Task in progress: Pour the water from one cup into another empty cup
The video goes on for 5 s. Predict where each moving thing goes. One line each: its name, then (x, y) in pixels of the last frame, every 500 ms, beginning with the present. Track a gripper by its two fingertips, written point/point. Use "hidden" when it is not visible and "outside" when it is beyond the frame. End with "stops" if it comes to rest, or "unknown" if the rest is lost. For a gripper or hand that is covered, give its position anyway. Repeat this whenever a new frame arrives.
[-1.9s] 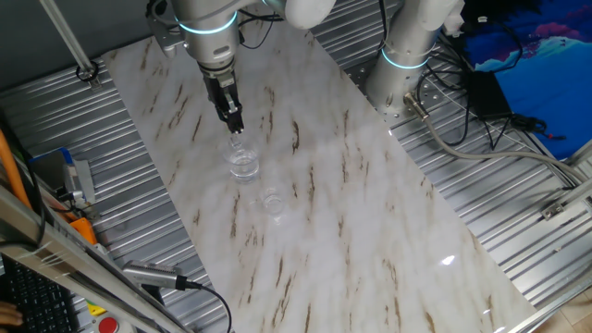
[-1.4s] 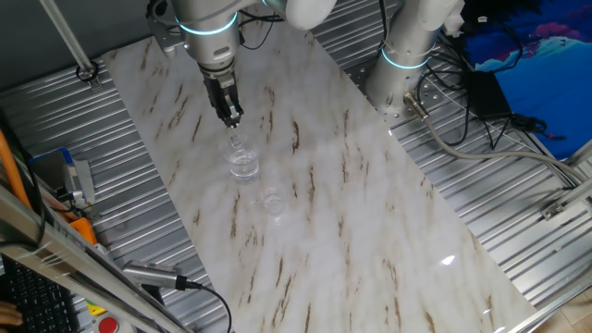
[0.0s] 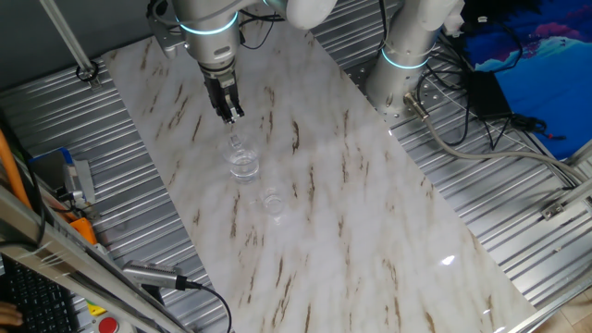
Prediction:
gripper: (229, 123)/(229, 123) (229, 123)/(229, 123) (229, 124)/(229, 124) (230, 123)/(230, 123) (230, 123)/(230, 123) (230, 123)/(230, 123) (230, 122)/(230, 122) (230, 121)/(230, 121) (232, 121)/(229, 123) (235, 124)/(225, 129) (245, 127)/(215, 140)

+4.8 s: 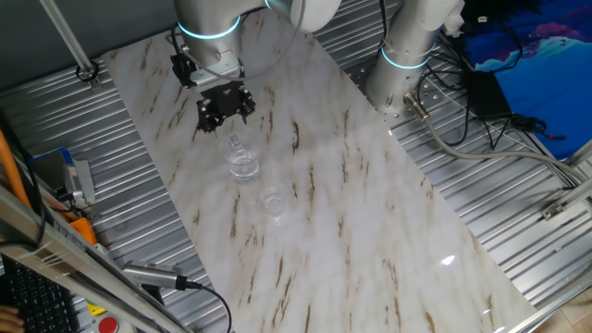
gripper: (242, 125)/(218, 136) (247, 127)/(211, 143) (247, 127)/(211, 143) (247, 126)/(212, 143) (247, 127)/(211, 143) (248, 126)/(211, 143) (260, 131)/(225, 152) (263, 136)/(227, 154) stops

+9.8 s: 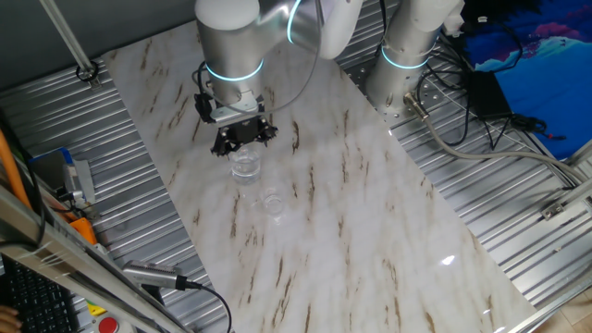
clear cup with handle and water: (244, 160) (244, 160) (244, 160) (244, 159) (244, 158) (243, 158) (244, 158) (244, 158) (244, 155) (246, 149) (249, 142)
gripper: (265, 145)/(228, 158) (266, 145)/(228, 158) (265, 146)/(228, 159) (265, 144)/(228, 157) (266, 143)/(228, 155) (266, 144)/(227, 155) (265, 144)/(229, 155) (264, 145)/(228, 156) (263, 145)/(227, 155) (265, 138)/(228, 149) (269, 128)/(232, 140)

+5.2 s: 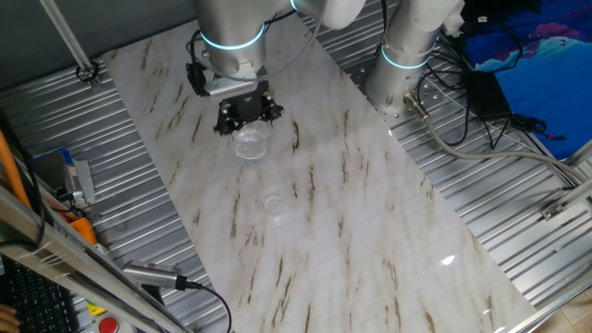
gripper: (270, 125)/(233, 138) (270, 126)/(232, 137) (271, 126)/(233, 135) (271, 126)/(233, 135) (271, 127)/(233, 135) (271, 127)/(232, 135) (271, 127)/(232, 135) (271, 127)/(233, 135) (271, 127)/(233, 135) (268, 133)/(229, 142) (269, 141)/(231, 150)

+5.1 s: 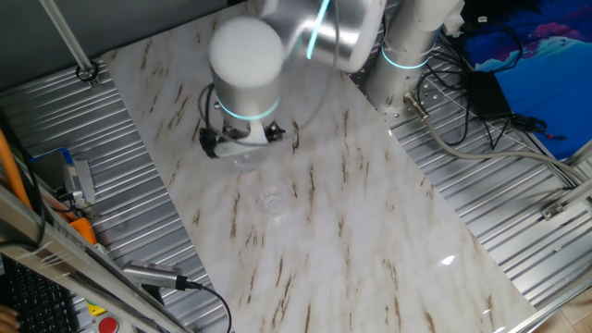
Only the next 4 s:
gripper: (270, 142)/(232, 150) (272, 149)/(234, 157) (273, 155)/(235, 163) stops

